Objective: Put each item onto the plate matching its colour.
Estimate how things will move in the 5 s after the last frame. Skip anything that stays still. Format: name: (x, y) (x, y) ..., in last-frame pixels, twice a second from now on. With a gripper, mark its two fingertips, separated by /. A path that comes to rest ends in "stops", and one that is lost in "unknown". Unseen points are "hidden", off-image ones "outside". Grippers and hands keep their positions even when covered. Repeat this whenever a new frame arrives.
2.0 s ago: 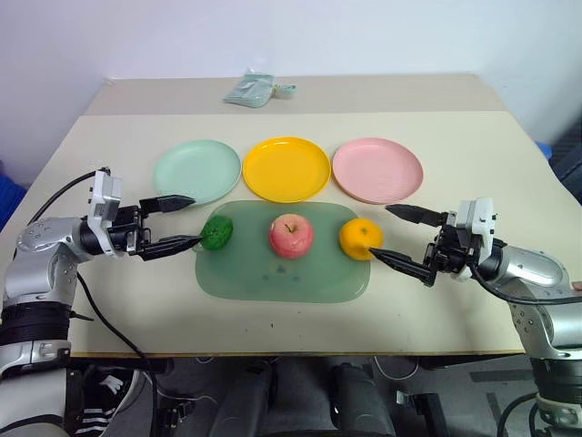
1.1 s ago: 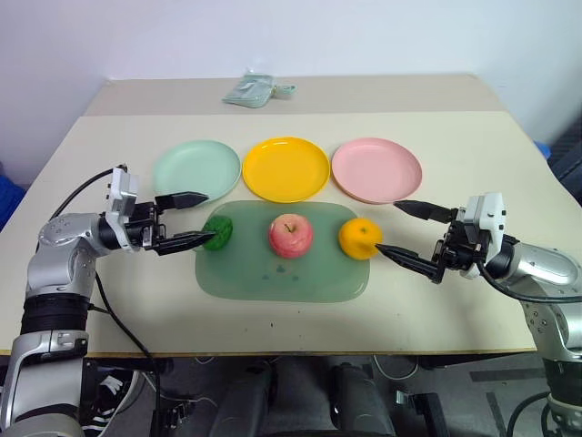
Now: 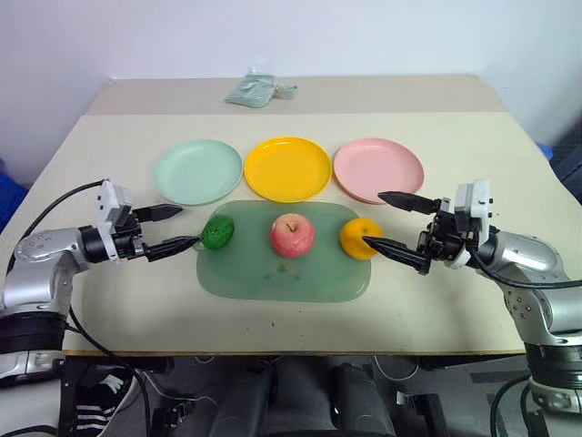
green lime: (216, 232) (216, 232) (216, 232) (214, 216) (167, 159) (182, 171) (190, 178) (174, 176) stops
left gripper: (184, 208)/(200, 239) (199, 213)/(217, 240) (214, 218)/(235, 242) (208, 206)/(231, 222) (159, 153)/(186, 157) (172, 155)/(201, 159) (185, 146)/(213, 162) (212, 184)/(223, 214) (221, 197)/(229, 231) (218, 200)/(225, 236) (210, 208)/(214, 244)
right gripper: (377, 195)/(362, 238) (369, 201)/(356, 247) (360, 207)/(349, 257) (361, 204)/(349, 254) (363, 184)/(347, 232) (365, 185)/(348, 230) (362, 185)/(344, 230) (336, 183)/(316, 226) (330, 176)/(311, 220) (302, 193)/(284, 233) (288, 205)/(271, 243)

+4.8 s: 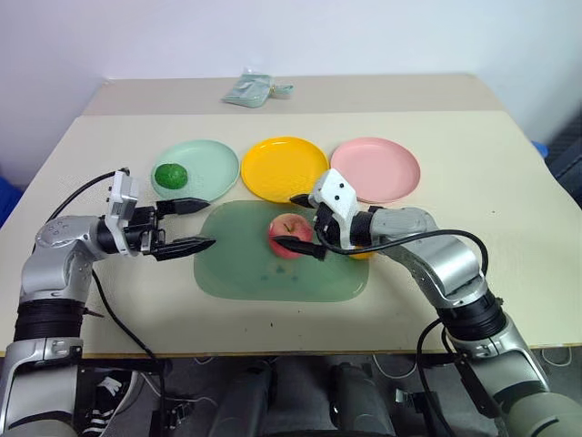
pink-red apple: (291, 236) (287, 239) (287, 239) (291, 231) (334, 186) (386, 161) (394, 164) stops
left gripper: (211, 204)/(216, 240) (207, 213)/(210, 249) (209, 212)/(212, 249) (211, 211)/(214, 248) (216, 200)/(222, 235) (221, 182)/(232, 216) (223, 178)/(235, 214) (226, 188)/(235, 225) (229, 199)/(237, 238) stops
right gripper: (289, 199)/(272, 239) (286, 214)/(270, 249) (286, 215)/(271, 249) (291, 208)/(276, 240) (338, 164)/(318, 189) (393, 143)/(369, 159) (403, 147)/(379, 163) (387, 164)/(364, 192) (375, 178)/(354, 207) (360, 200)/(340, 228) (358, 216)/(340, 245)

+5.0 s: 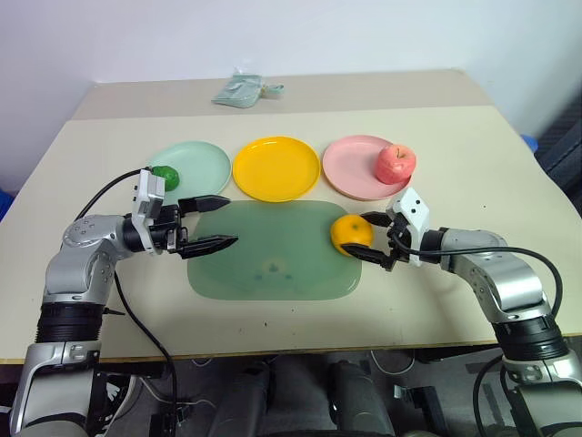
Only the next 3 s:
orange: (351, 235) (340, 198) (301, 164) (274, 168) (271, 179) (274, 179) (279, 179)
left gripper: (231, 200)/(238, 239) (230, 189)/(242, 227) (218, 184)/(238, 216) (208, 184)/(234, 212) (207, 187)/(229, 216) (207, 193)/(218, 225) (212, 192)/(218, 226)
right gripper: (358, 216)/(340, 245) (351, 182)/(328, 208) (311, 150)/(287, 173) (282, 154)/(259, 173) (297, 175)/(278, 200) (338, 215)/(328, 261) (358, 232)/(350, 286)

